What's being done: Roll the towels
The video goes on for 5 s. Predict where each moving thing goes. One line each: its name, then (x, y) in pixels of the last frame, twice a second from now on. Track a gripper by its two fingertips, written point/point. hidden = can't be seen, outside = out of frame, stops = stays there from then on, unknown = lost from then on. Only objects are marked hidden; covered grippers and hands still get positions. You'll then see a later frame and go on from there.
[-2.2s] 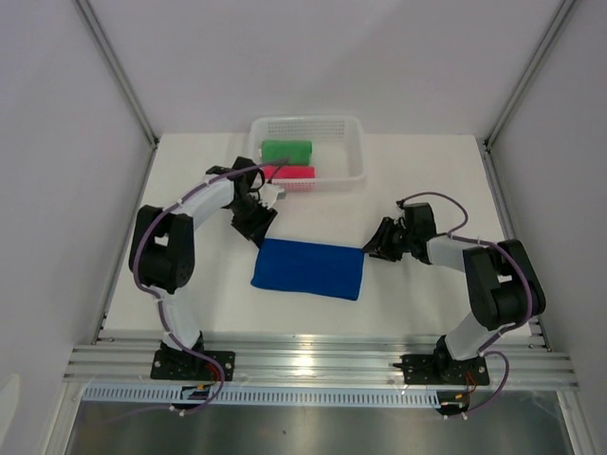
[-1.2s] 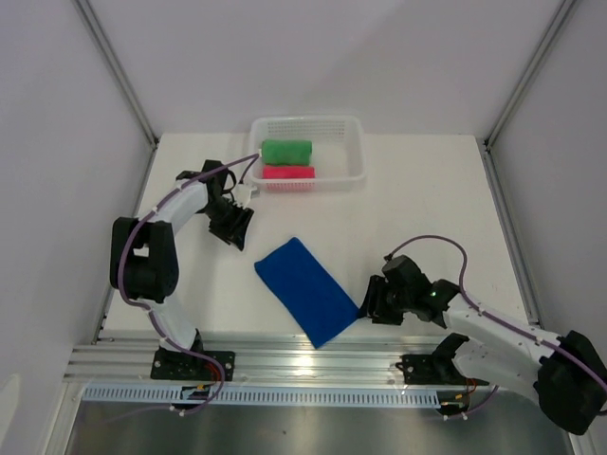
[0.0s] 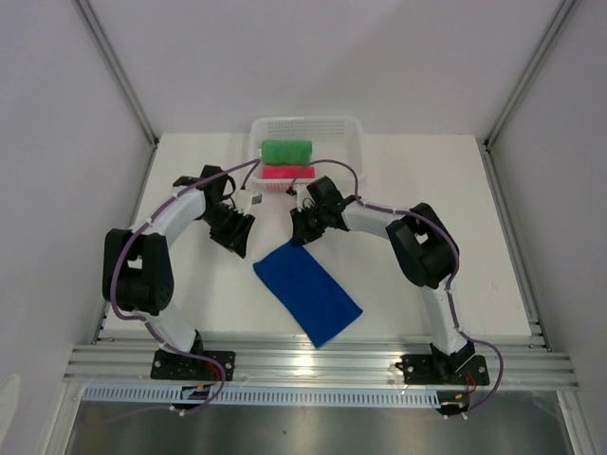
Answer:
blue towel: (307, 291) (327, 276) (330, 269) (330, 269) (330, 269) (329, 269) (326, 269) (324, 269) (324, 266) (324, 267) (323, 272)
robot's left gripper: (235, 251)/(244, 256) (237, 251)/(243, 254) (268, 245)/(272, 255) (296, 305)/(287, 323) (313, 300)/(304, 320) (309, 307)/(306, 314) (298, 302)/(298, 302) (298, 299)/(298, 299) (299, 294)/(299, 294) (298, 294)/(298, 294) (296, 299)/(296, 304)
robot's right gripper: (293, 245)/(294, 245) (344, 232)/(344, 232) (356, 217)/(366, 220) (372, 222)/(384, 222) (374, 244)/(385, 244) (372, 244)/(383, 244) (370, 240)/(382, 232) (358, 295)/(363, 275) (340, 320)/(339, 297) (335, 303)/(335, 303) (339, 303)/(339, 303)

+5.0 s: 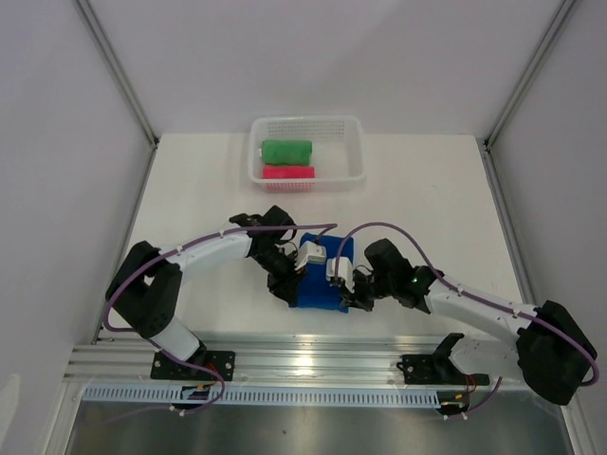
blue towel: (322, 272) (325, 272) (326, 276) (324, 274) (321, 275) (316, 290) (321, 281) (319, 271) stops
robot's left gripper: (296, 300)/(296, 304) (296, 292)/(298, 300) (300, 288)/(300, 290) (302, 281)/(304, 287) (299, 289)/(299, 289) (293, 298)/(293, 298) (305, 265)/(305, 265) (301, 261)/(301, 261) stops
robot's right gripper: (338, 304)/(338, 304) (341, 290)/(341, 289) (342, 284)/(342, 283) (338, 279)/(338, 279) (337, 291)/(337, 291) (336, 300)/(336, 300) (344, 271)/(344, 271) (348, 261)/(355, 255) (336, 256)/(343, 250) (336, 256)/(347, 251) (337, 263)/(337, 263)

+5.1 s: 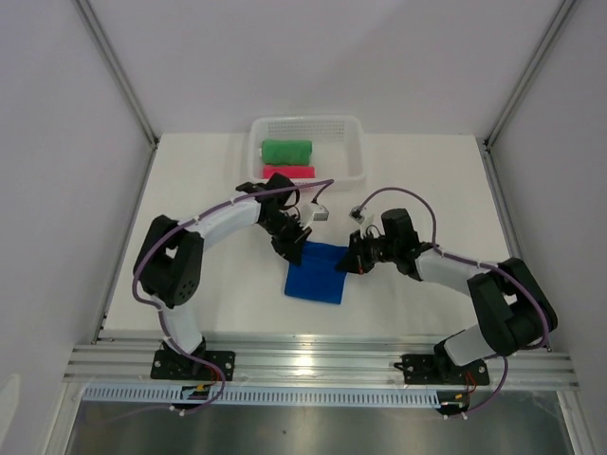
blue towel: (317, 272) (313, 281) (311, 293) (310, 286) (309, 281) (310, 281) (312, 278) (313, 277) (313, 277) (312, 277) (308, 277)
robot's left gripper: (299, 264)/(299, 264) (282, 294)/(282, 294) (288, 283)/(288, 283) (291, 269)/(291, 269) (290, 269)/(290, 269) (296, 263)/(296, 263) (292, 252)/(297, 257) (297, 255)/(298, 269) (299, 283)/(296, 307) (298, 291)/(297, 298) (290, 291)/(290, 291)
robot's right gripper: (336, 267)/(336, 267) (325, 297)/(325, 297) (332, 280)/(332, 280) (332, 266)/(332, 265) (345, 252)/(352, 249) (326, 273)/(329, 271) (326, 277)/(328, 276) (327, 271)/(330, 271) (327, 271)/(329, 270) (326, 271)/(330, 270) (342, 256)/(348, 248)

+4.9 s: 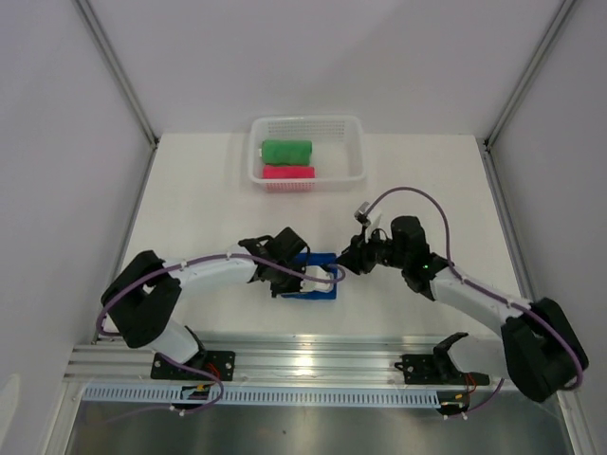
blue towel: (310, 276) (304, 279) (302, 282) (300, 283) (299, 285) (302, 291) (306, 290) (305, 290) (305, 294) (308, 290) (310, 286)
robot's left gripper: (293, 292)/(293, 292) (286, 295)/(286, 295) (286, 295)/(286, 295) (285, 297)/(285, 297) (285, 298)/(285, 298) (281, 300)/(279, 313) (283, 292)/(284, 308) (285, 299)/(285, 303) (285, 298)/(287, 306) (290, 292)/(291, 297) (286, 298)/(286, 298)
robot's right gripper: (336, 260)/(341, 253) (341, 291)/(342, 271) (323, 297)/(322, 276) (323, 294)/(323, 270) (316, 297)/(316, 291) (316, 298)/(316, 296) (319, 300)/(319, 298) (320, 300)/(320, 299) (323, 303)/(323, 302) (327, 291)/(327, 290) (323, 300)/(324, 299)

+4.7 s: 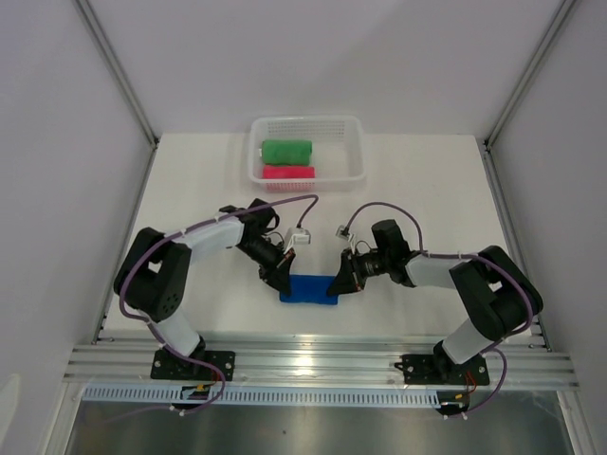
blue towel: (309, 289) (311, 285) (313, 281) (313, 281) (314, 276) (312, 273) (310, 277) (303, 289) (299, 295) (295, 290) (294, 288)
robot's left gripper: (290, 294)/(290, 294) (289, 289)/(289, 289) (293, 283)/(293, 283) (294, 283)/(294, 283) (293, 282)/(293, 282) (293, 281)/(294, 281) (288, 276)/(291, 277) (286, 276)/(288, 277) (267, 254)/(270, 261) (252, 229)/(249, 264) (276, 271)/(264, 302)
robot's right gripper: (326, 293)/(326, 292) (323, 291)/(326, 287) (331, 273)/(343, 256) (316, 312)/(318, 287) (316, 298)/(315, 275) (314, 283)/(315, 274) (308, 285)/(308, 282) (306, 303)/(306, 301) (302, 300)/(303, 298) (297, 291)/(298, 289) (295, 288)/(296, 286)

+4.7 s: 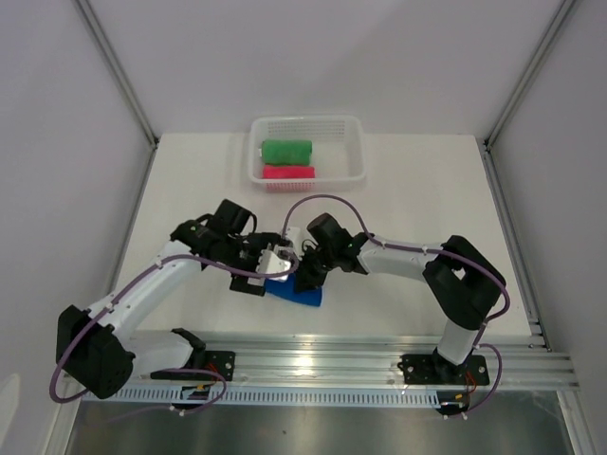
blue towel: (294, 288) (293, 288) (292, 287) (293, 288) (293, 289) (295, 290) (295, 292) (292, 293) (288, 295) stops
robot's left gripper: (270, 254)/(261, 287) (280, 267)/(270, 298) (272, 257)/(261, 289) (283, 266)/(271, 296) (280, 272)/(274, 287) (274, 287)/(274, 288) (275, 288)/(275, 289) (274, 289)/(274, 290) (272, 293)/(272, 294) (265, 293)/(265, 294) (271, 293)/(271, 294)
robot's right gripper: (296, 288)/(297, 286) (295, 288)/(296, 286) (294, 288)/(295, 286) (293, 288)/(294, 286) (295, 290)/(296, 287) (297, 294)/(301, 282) (321, 261)/(336, 229) (315, 283)/(325, 249) (295, 310)/(301, 278) (289, 307)/(296, 276) (290, 315)/(297, 283)

